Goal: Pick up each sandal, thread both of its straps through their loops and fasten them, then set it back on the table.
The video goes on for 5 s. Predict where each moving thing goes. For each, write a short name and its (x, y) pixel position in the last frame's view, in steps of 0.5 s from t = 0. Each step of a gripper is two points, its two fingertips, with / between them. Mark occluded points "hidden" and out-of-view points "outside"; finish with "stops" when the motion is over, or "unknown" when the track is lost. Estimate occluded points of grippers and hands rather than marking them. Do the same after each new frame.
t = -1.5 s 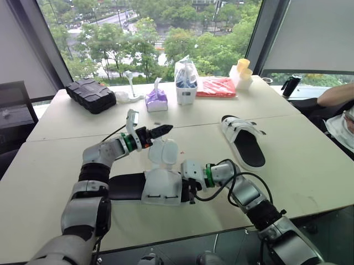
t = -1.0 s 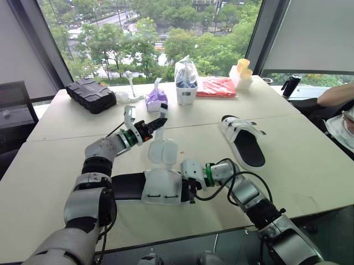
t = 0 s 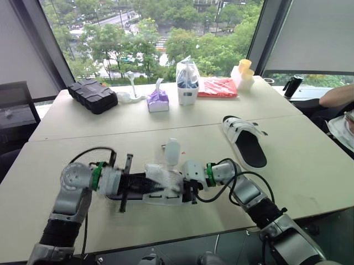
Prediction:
left gripper: (165, 188)/(163, 189) (147, 213)/(148, 199) (129, 238)/(134, 208) (127, 216)/(124, 193) (143, 218)/(137, 204) (151, 206)/(146, 197) (155, 187)/(151, 184) (160, 169)/(157, 170) (160, 169)/(157, 171) (159, 172)/(156, 174) (158, 174)/(156, 176)

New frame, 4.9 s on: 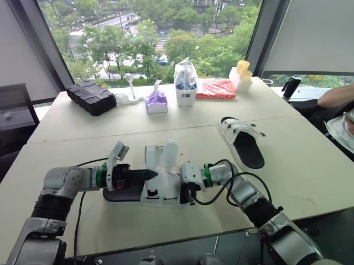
left gripper: (158, 174)/(156, 176) (159, 175)/(156, 177) (159, 177)/(157, 178) (159, 178)/(157, 179) (159, 178)/(157, 179) (160, 177)/(158, 179) (160, 183)/(158, 184) (160, 191)/(158, 194) (151, 209)/(151, 196) (149, 224)/(148, 200) (157, 230)/(152, 207)

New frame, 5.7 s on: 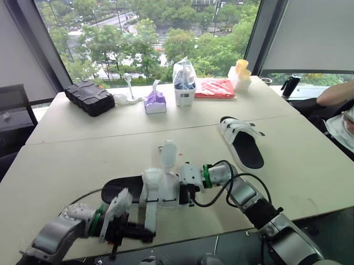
left gripper: (156, 234)/(153, 236) (147, 259)/(144, 261) (153, 220)/(151, 222) (160, 180)/(157, 182) (164, 149)/(161, 151) (159, 154)/(157, 156) (154, 158)/(152, 160) (160, 145)/(158, 147) (163, 143)/(160, 145) stops

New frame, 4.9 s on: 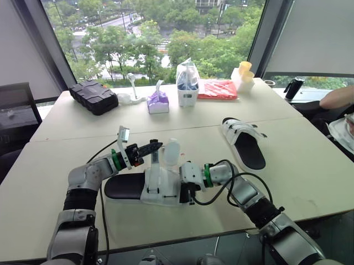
left gripper: (163, 144)/(160, 146) (168, 142)/(165, 144) (165, 144)/(162, 147) (162, 149)/(160, 150) (162, 160)/(158, 158) (161, 165)/(152, 155) (160, 157)/(150, 147) (170, 149)/(161, 144) (180, 163)/(172, 162) (191, 142)/(185, 145) (187, 132)/(182, 135)

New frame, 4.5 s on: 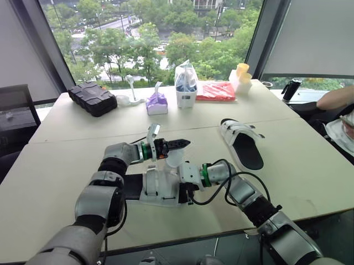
left gripper: (191, 142)/(185, 145) (187, 132)/(182, 135) (183, 123)/(179, 126) (178, 155)/(175, 157) (173, 187)/(170, 188) (152, 234)/(159, 211) (140, 256)/(149, 221) (148, 242)/(149, 216) (156, 234)/(155, 211) (165, 225)/(162, 206) (169, 211)/(165, 198)

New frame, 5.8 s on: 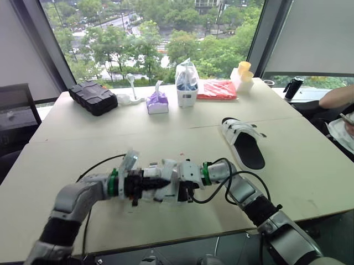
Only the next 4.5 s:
left gripper: (170, 182)/(168, 183) (174, 164)/(172, 166) (173, 167)/(171, 169) (173, 169)/(171, 171) (173, 171)/(171, 173) (173, 172)/(170, 174) (171, 175)/(169, 176) (172, 176)/(169, 178) (173, 177)/(171, 178) (178, 176)/(175, 178)

